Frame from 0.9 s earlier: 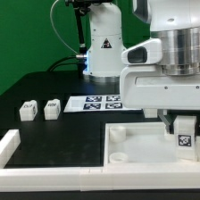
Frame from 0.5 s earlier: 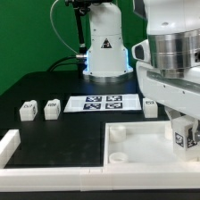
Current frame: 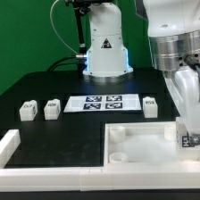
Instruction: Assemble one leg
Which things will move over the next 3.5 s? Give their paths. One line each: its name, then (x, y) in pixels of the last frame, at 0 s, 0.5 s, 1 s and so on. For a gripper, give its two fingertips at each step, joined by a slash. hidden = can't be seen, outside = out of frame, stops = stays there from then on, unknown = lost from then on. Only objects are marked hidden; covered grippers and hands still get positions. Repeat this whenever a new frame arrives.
gripper: (190, 131)/(194, 139) (179, 128)/outside (167, 132)/outside (177, 135)/outside (180, 132)/(195, 137) (184, 131)/(186, 140) (183, 128)/(194, 142) (180, 103)/outside

